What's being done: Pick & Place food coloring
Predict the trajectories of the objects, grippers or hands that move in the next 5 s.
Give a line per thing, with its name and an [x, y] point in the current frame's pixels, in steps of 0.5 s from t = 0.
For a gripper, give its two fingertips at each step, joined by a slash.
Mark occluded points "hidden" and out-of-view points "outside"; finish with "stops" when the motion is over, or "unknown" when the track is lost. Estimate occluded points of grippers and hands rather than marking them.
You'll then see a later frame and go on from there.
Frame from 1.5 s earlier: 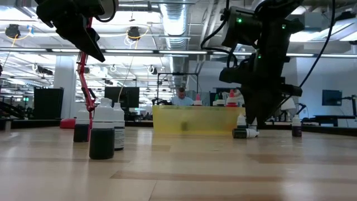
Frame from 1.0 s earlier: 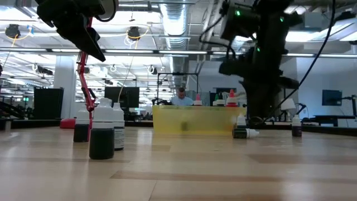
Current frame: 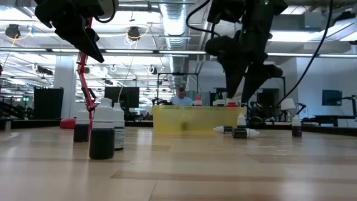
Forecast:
dark food coloring bottle with white cap: [242, 125] [241, 125] [240, 125] [239, 125] [225, 119] [211, 114] [199, 110] [196, 116] [194, 120] stops
robot's right gripper: [231, 99]/[243, 103] [236, 116]/[246, 118] [238, 122]/[246, 122] [241, 122]/[243, 122] [226, 100]/[229, 100] [200, 79]/[203, 80] [199, 109]/[202, 109] [196, 116]/[199, 116] [194, 118]/[196, 118] [193, 117]/[198, 118] [203, 64]/[207, 67]

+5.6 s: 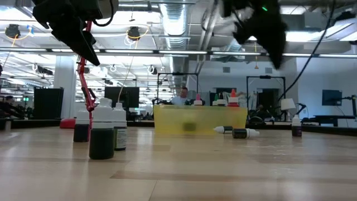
purple food coloring bottle: [297, 126] [297, 126] [297, 126] [295, 126] [294, 126] [289, 126] [287, 125] [286, 125] [274, 125] [259, 131] [260, 131]
robot's right gripper: [277, 69]/[279, 70] [290, 103]/[297, 104] [284, 118]/[297, 118] [293, 122]/[302, 122] [294, 122]/[299, 122] [294, 122]/[296, 122] [281, 121]/[292, 121] [290, 132]/[297, 131] [282, 129]/[289, 129] [266, 127]/[276, 127] [258, 126]/[266, 126]

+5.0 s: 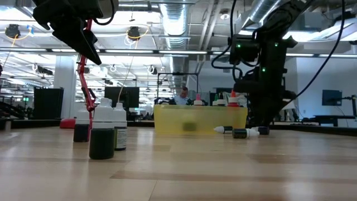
purple food coloring bottle: [260, 131] [259, 131] [258, 131] [257, 131] [256, 131] [257, 124] [230, 89] [181, 35] [164, 28] [158, 33] [159, 33]
robot's left gripper: [100, 64]/[94, 59] [100, 64]/[94, 59] [99, 65]/[93, 60] [99, 64]/[93, 59] [96, 67]/[89, 62] [97, 66]/[90, 61] [122, 35]/[108, 26] [157, 8]/[140, 6] [168, 26]/[155, 31] [162, 26]/[151, 29] [157, 29]/[152, 31]
robot's right gripper: [258, 126]/[266, 126] [259, 126]/[266, 127] [263, 139]/[269, 138] [259, 118]/[268, 119] [258, 136]/[268, 135] [264, 134]/[267, 134] [231, 93]/[234, 96] [179, 32]/[181, 38] [159, 35]/[161, 41] [159, 35]/[160, 40] [160, 32]/[161, 38]

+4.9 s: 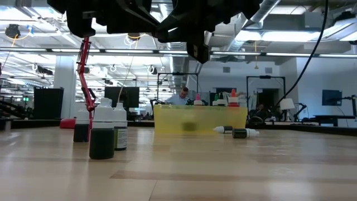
purple food coloring bottle: [159, 34] [159, 32] [159, 32] [158, 31] [158, 31] [158, 30] [158, 29] [158, 38] [166, 69] hidden hidden
robot's left gripper: [158, 28]/[153, 29] [156, 33]/[149, 35] [157, 35]/[147, 39] [160, 28]/[154, 30] [158, 27]/[154, 28] [157, 29]/[153, 30] [156, 27]/[153, 28] [155, 32]/[151, 32] [167, 68]/[167, 68] [163, 103]/[163, 104] [162, 115]/[161, 116]
robot's right gripper: [160, 32]/[161, 39] [161, 30]/[162, 36] [162, 27]/[162, 34] [164, 31]/[165, 37] [163, 31]/[164, 38] [163, 30]/[164, 37] [163, 31]/[164, 38] [177, 16]/[179, 38] [208, 21]/[209, 35] [220, 46]/[222, 55] [219, 56]/[222, 61]

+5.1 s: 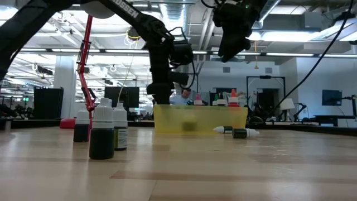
robot's left gripper: [166, 115]/[165, 116] [165, 120]/[164, 121] [161, 120]/[161, 121] [163, 119]/[161, 121] [168, 105]/[167, 106] [151, 83]/[153, 78] [113, 56]/[105, 49] [90, 96]/[76, 92] [96, 101]/[83, 99] [84, 125]/[69, 124] [86, 125]/[73, 125]
robot's right gripper: [220, 56]/[223, 62] [221, 57]/[224, 62] [224, 58]/[226, 63] [225, 59]/[227, 64] [235, 62]/[236, 67] [247, 65]/[244, 69] [256, 71]/[253, 75] [248, 72]/[249, 76] [249, 70]/[248, 74] [243, 64]/[242, 70] [242, 64]/[242, 70]

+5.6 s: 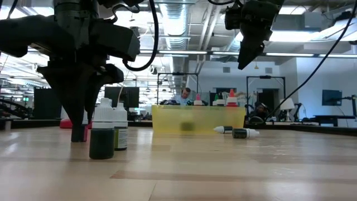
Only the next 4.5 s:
red-labeled food coloring bottle: [80, 124] [110, 120] [140, 115] [164, 113] [163, 117] hidden hidden hidden hidden hidden
robot's left gripper: [81, 124]/[76, 124] [105, 87]/[102, 86] [160, 83]/[160, 83] [164, 111]/[164, 111] [162, 118]/[163, 119] [161, 117]/[162, 118] [161, 117]/[162, 118] [160, 112]/[161, 115] [162, 87]/[164, 81] [124, 70]/[118, 63]
robot's right gripper: [240, 63]/[240, 69] [245, 61]/[244, 67] [255, 55]/[253, 61] stops

